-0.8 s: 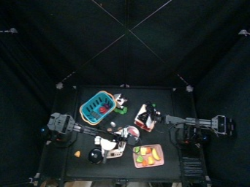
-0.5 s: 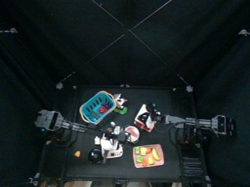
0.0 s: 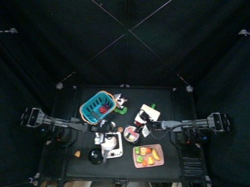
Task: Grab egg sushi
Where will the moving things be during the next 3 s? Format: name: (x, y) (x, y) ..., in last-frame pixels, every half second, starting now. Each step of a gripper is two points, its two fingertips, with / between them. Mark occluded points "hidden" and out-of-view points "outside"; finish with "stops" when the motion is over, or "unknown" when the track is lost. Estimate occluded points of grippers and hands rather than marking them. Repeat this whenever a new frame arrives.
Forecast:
left gripper: (108, 133)/(109, 126) (104, 132)/(105, 125) (102, 132)/(103, 125) stops
right gripper: (134, 131)/(138, 114) (129, 138)/(131, 123) (128, 139)/(130, 126) (129, 140)/(131, 128) (129, 140)/(131, 130) (130, 140)/(132, 132) (130, 140)/(132, 133)

